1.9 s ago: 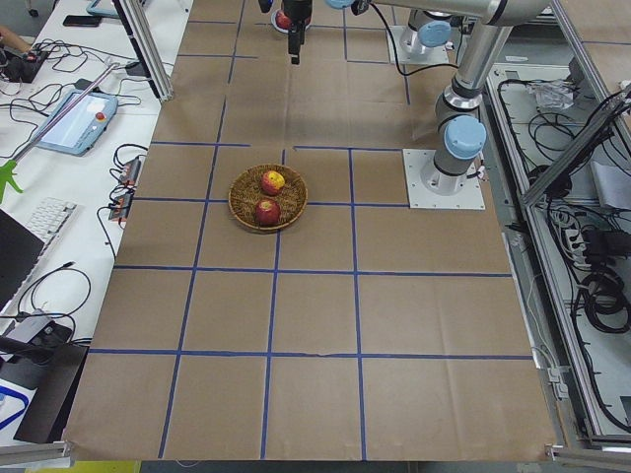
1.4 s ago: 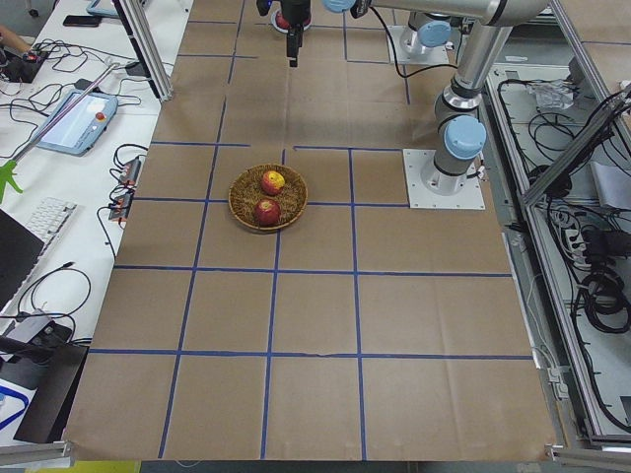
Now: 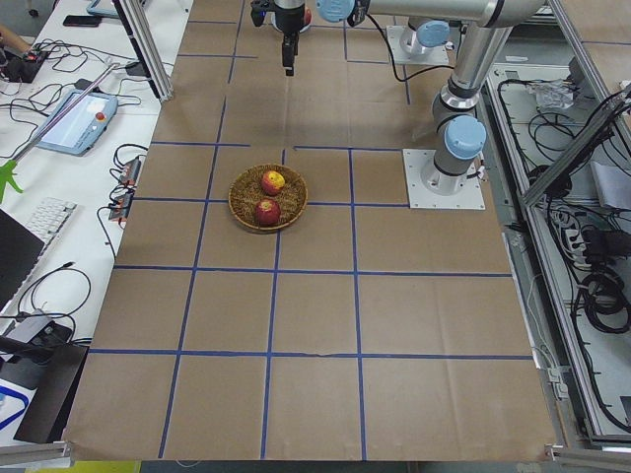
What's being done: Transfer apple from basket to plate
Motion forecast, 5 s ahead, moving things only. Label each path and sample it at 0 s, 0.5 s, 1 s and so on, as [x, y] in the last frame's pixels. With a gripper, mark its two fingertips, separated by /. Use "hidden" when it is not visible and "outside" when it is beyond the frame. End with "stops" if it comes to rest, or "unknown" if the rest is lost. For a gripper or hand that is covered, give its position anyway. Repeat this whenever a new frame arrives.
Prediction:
red-yellow apple: [273, 182] [273, 182] [273, 182] [273, 182] [273, 182] [272, 181] [271, 180] [272, 159] [274, 130] [276, 100] [279, 90]
robot's left gripper: [290, 76]/[294, 57] [277, 104]/[286, 85] [264, 147]/[276, 128] [263, 175]/[276, 156] [263, 187]/[274, 168] [267, 194]/[278, 174] [271, 192]/[278, 178] [265, 168]/[270, 158] [272, 121]/[276, 111] [280, 102]/[282, 94] [274, 95]/[276, 87]

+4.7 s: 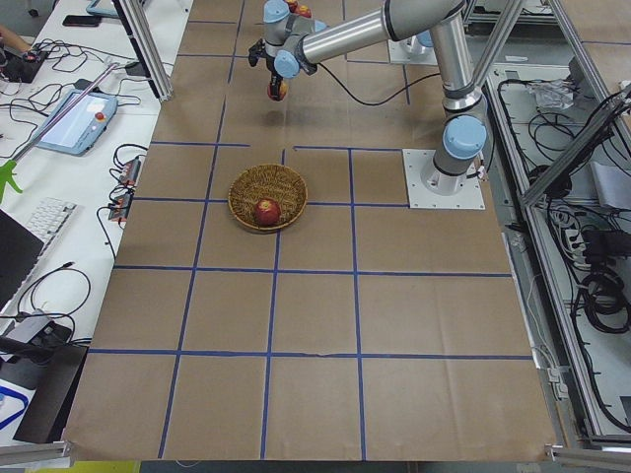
robot's left gripper: [277, 100]/[280, 92] [275, 94]/[278, 86] [283, 98]/[286, 91] [283, 100]/[287, 89] [284, 86]/[289, 72] [295, 75]/[300, 58] [318, 81]/[321, 62] [325, 79]/[328, 60] stops
robot's right gripper: outside outside outside outside outside outside outside [283, 27]/[286, 13] [277, 59]/[279, 44] [278, 85]/[279, 70] [280, 96]/[281, 82]

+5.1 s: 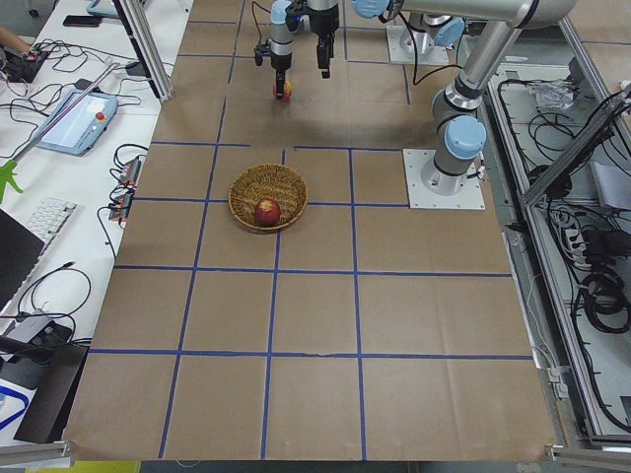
red-yellow apple: [283, 90] [281, 79] [279, 69] hidden hidden hidden hidden hidden hidden hidden hidden
robot's right gripper: [280, 97]/[281, 83] [280, 99]/[281, 88] [277, 91]/[278, 83] [272, 48]/[274, 40] outside outside [290, 1]/outside [291, 6]/outside [290, 4]/outside [289, 5]/outside outside

